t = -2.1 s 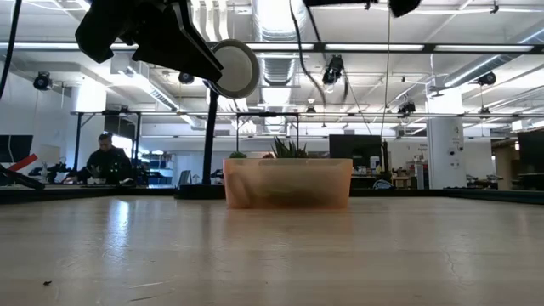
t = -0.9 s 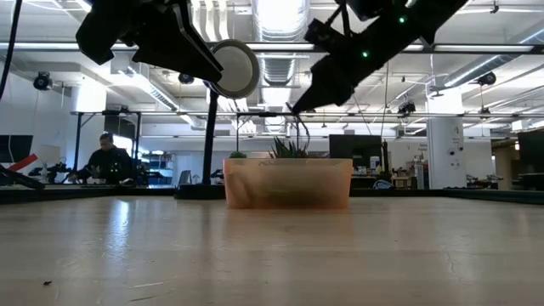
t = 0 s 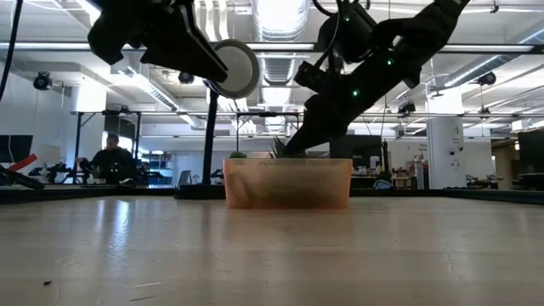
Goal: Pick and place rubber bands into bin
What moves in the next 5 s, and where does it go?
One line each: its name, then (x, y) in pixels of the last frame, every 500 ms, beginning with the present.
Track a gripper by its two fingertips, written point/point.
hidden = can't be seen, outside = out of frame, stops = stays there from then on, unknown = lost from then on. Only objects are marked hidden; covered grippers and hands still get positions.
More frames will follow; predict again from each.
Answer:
robot's left gripper: (225, 71)/(224, 75) (226, 72)/(226, 76) (268, 6)/(271, 7) (281, 38)/(282, 37) (187, 29)/(186, 27) (143, 38)/(139, 36) (134, 45)/(130, 44) (126, 44)/(120, 44) (125, 72)/(118, 72) (125, 74)/(119, 75) (128, 88)/(121, 88)
robot's right gripper: (284, 154)/(284, 154) (280, 143)/(282, 143) (304, 68)/(304, 71) (361, 41)/(358, 44) (405, 29)/(401, 32) (424, 40)/(419, 43) (448, 33)/(441, 36) (446, 48)/(439, 51) (440, 75)/(435, 77) (438, 95)/(432, 96) (438, 120)/(433, 120)

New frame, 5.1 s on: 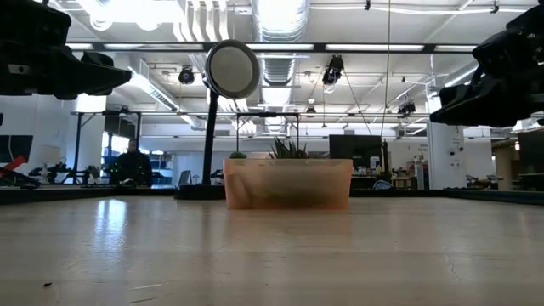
robot's right gripper: (438, 120)/(432, 120) (424, 64)/(421, 64) (434, 39)/(431, 39) (432, 62)/(428, 62) (431, 77)/(427, 78) stops

